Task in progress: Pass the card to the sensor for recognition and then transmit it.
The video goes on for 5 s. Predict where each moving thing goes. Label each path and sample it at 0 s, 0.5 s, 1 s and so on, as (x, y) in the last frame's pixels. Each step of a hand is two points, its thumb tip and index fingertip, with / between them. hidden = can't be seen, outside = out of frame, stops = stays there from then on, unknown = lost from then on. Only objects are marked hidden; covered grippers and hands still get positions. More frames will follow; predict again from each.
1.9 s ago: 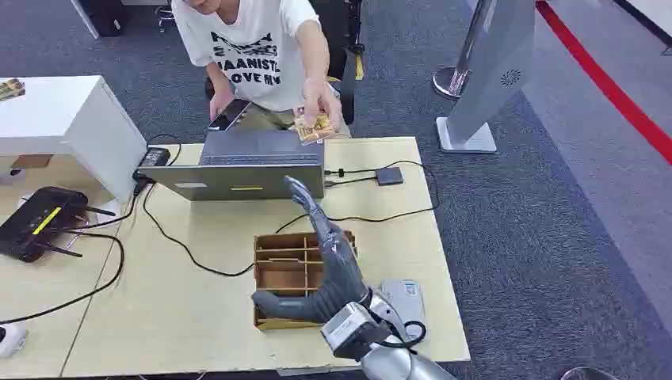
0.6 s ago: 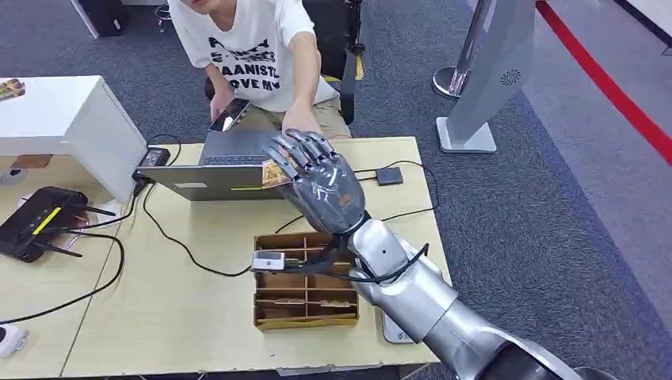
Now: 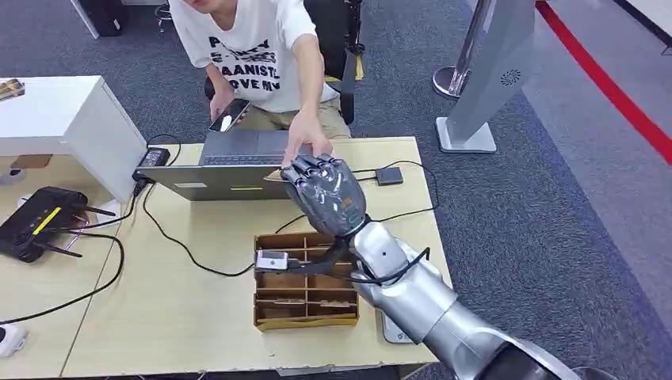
yellow patterned card: (284, 175) (291, 187) (311, 196) (353, 211) (389, 232) (395, 251) (402, 257) (432, 251) (449, 257) (453, 274) (455, 297)
black smartphone: (229, 115) (234, 114) (237, 112) (239, 112) (243, 111) (248, 111) (256, 110) (260, 108) (256, 107) stops
grey robot hand: (290, 184)/(282, 172) (300, 195)/(292, 185) (322, 205)/(314, 195) (365, 220)/(357, 211) (399, 241)/(393, 232) (403, 257)/(397, 249) (404, 261)/(398, 253) (434, 251)/(425, 246) (461, 253)/(451, 249) (463, 271)/(454, 267) (463, 296)/(454, 294)
human hand on the left: (213, 118)/(227, 118) (218, 115)/(232, 116) (222, 113)/(236, 114) (223, 112)/(238, 113) (239, 106)/(238, 113) (247, 102)/(242, 113) (251, 101)/(252, 113) (254, 100)/(260, 111) (248, 99)/(258, 110) (245, 99)/(260, 109) (244, 99)/(265, 108)
human hand on the right: (286, 166)/(310, 163) (305, 127)/(320, 130) (319, 111)/(326, 119) (316, 116)/(322, 124) (318, 126)/(325, 131) (319, 133)/(327, 139) (321, 133)/(329, 138) (324, 132)/(332, 138) (319, 132)/(327, 138) stops

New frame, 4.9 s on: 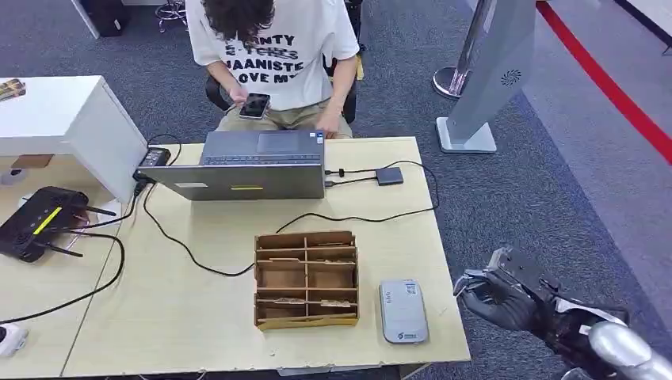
yellow patterned card: (458, 294) (443, 311) (439, 311) (423, 299) (407, 287) (403, 277) (412, 276) (424, 277) (432, 275) (428, 278) (420, 290)
black smartphone: (254, 105) (254, 106) (251, 107) (246, 108) (242, 108) (242, 108) (242, 106) stops
grey robot hand: (465, 294)/(456, 292) (457, 303)/(446, 301) (453, 303)/(443, 302) (433, 291)/(423, 289) (413, 279)/(402, 276) (406, 269)/(398, 265) (413, 270)/(403, 264) (425, 272)/(414, 265) (434, 277)/(422, 272) (430, 285)/(417, 283) (422, 297)/(409, 297)
human hand on the left: (245, 99)/(265, 108) (244, 100)/(268, 107) (239, 102)/(264, 108) (233, 103)/(257, 110) (226, 105)/(250, 111) (226, 105)/(254, 110) (228, 104)/(255, 108) (231, 103)/(257, 107) (230, 102)/(256, 106) stops
human hand on the right: (317, 132)/(326, 138) (317, 132)/(326, 138) (316, 132)/(324, 139) (314, 116)/(322, 122) (313, 100)/(320, 106) (342, 154)/(350, 158) (344, 156)/(355, 160) (344, 158)/(357, 161) (344, 160)/(355, 162) (343, 160)/(353, 164) (343, 160)/(350, 166)

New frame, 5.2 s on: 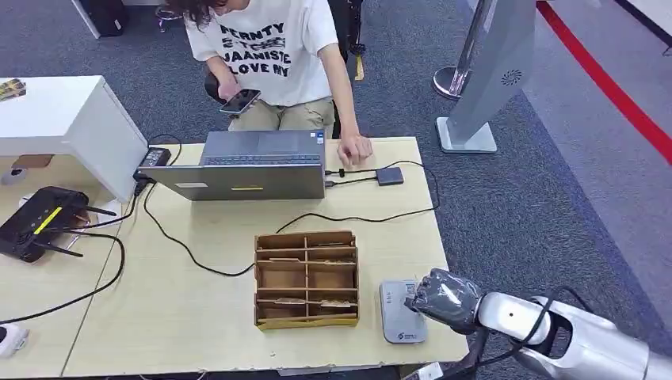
yellow patterned card: (417, 295) (419, 304) (421, 308) (408, 294) (401, 276) (400, 273) (402, 297) (400, 307) (397, 310) stops
grey robot hand: (419, 302)/(406, 302) (421, 311)/(408, 312) (422, 314)/(410, 315) (410, 301)/(397, 300) (403, 284)/(390, 282) (402, 282)/(388, 280) (404, 304)/(391, 303) (400, 313)/(386, 313) (396, 316)/(382, 316) stops
human hand on the right: (342, 161)/(349, 167) (342, 161)/(348, 168) (342, 161)/(348, 168) (342, 161)/(348, 168) (342, 161)/(348, 168) (342, 161)/(348, 168) (342, 161)/(349, 168) (342, 160)/(350, 167) (339, 153)/(347, 162) (332, 160)/(341, 166) (329, 166)/(339, 170)

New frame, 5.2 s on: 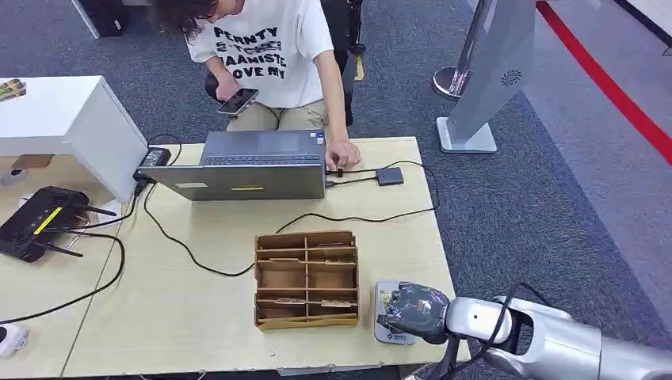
yellow patterned card: (394, 312) (390, 299) (384, 263) (380, 227) (352, 205) (323, 183) (301, 166) (326, 164) (356, 166) stops
black smartphone: (237, 102) (238, 102) (238, 102) (240, 102) (241, 103) (243, 105) (242, 105) (245, 104) stops
grey robot hand: (394, 318)/(378, 319) (391, 306)/(376, 306) (387, 273)/(373, 269) (383, 239)/(370, 232) (358, 214)/(347, 206) (333, 189)/(324, 180) (311, 169)/(303, 160) (290, 203)/(299, 149) (275, 247)/(299, 146) (282, 269)/(299, 181) (303, 258)/(301, 236)
human hand on the left: (223, 99)/(249, 105) (224, 99)/(250, 105) (224, 99)/(251, 105) (225, 100)/(251, 105) (227, 101)/(254, 105) (229, 102)/(258, 105) (228, 102)/(256, 106) (238, 96)/(248, 105) (249, 90)/(242, 105) (250, 87)/(244, 104) (256, 89)/(242, 105)
human hand on the right: (330, 166)/(340, 169) (330, 165)/(341, 167) (330, 162)/(341, 167) (326, 157)/(338, 165) (323, 150)/(345, 161) (319, 142)/(351, 157) (307, 146)/(332, 147) (328, 151)/(347, 149) (350, 156)/(367, 153) (349, 161)/(363, 158) (349, 161)/(363, 158)

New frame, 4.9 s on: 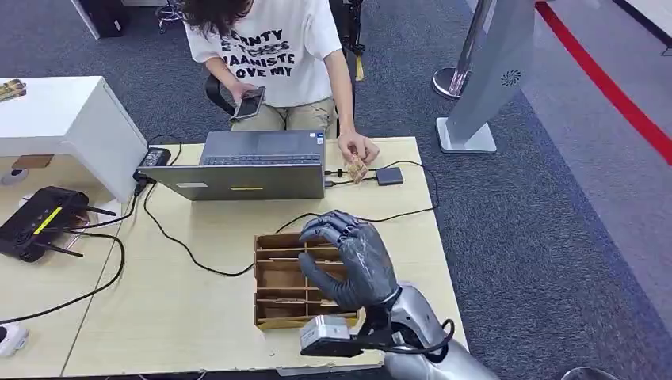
yellow patterned card: (332, 261) (332, 261) hidden (332, 261) (332, 261) (332, 261) (335, 259) (339, 257) (338, 248) (335, 234) (336, 213)
grey robot hand: (301, 256)/(300, 237) (310, 262)/(307, 234) (317, 260)/(315, 245) (319, 264)/(314, 240) (326, 267)/(321, 241) (333, 271)/(328, 242) (338, 266)/(334, 245) (343, 261)/(340, 247) (348, 251)/(345, 240) (353, 238)/(351, 228) (359, 221)/(356, 211)
human hand on the left: (256, 88)/(242, 105) (256, 92)/(245, 106) (253, 89)/(245, 105) (251, 93)/(244, 106) (254, 89)/(245, 104) (257, 85)/(246, 103) (252, 91)/(247, 104) (246, 96)/(248, 105) (241, 99)/(247, 106) stops

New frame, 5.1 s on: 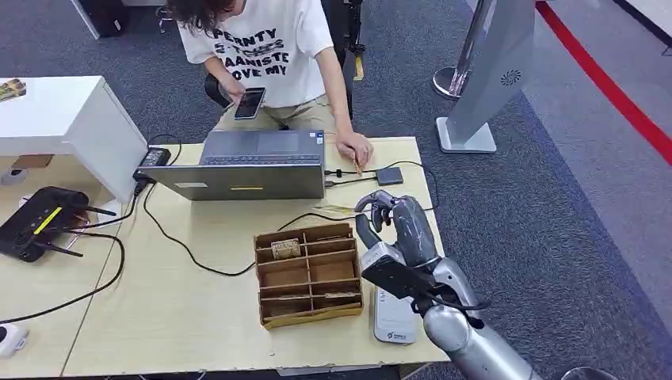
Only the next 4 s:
yellow patterned card: (357, 165) (355, 164) (352, 163) (350, 163) hidden hidden (299, 134) (301, 134) hidden
yellow patterned card: (336, 209) (324, 179) (313, 149) (301, 132) (295, 135) (293, 138) (295, 139) (297, 140) hidden
grey robot hand: (360, 217)/(357, 208) (347, 188)/(342, 178) (334, 158)/(328, 148) (322, 141)/(314, 130) (314, 143)/(308, 132) (311, 145)/(307, 134) (311, 147)/(307, 135) (309, 157)/(310, 125) (303, 168)/(313, 108)
human hand on the right: (352, 156)/(362, 165) (348, 156)/(361, 164) (345, 156)/(359, 162) (341, 156)/(357, 162) (339, 156)/(356, 161) (316, 139)/(332, 145) (296, 126)/(313, 129) (320, 139)/(336, 139) (348, 150)/(362, 153)

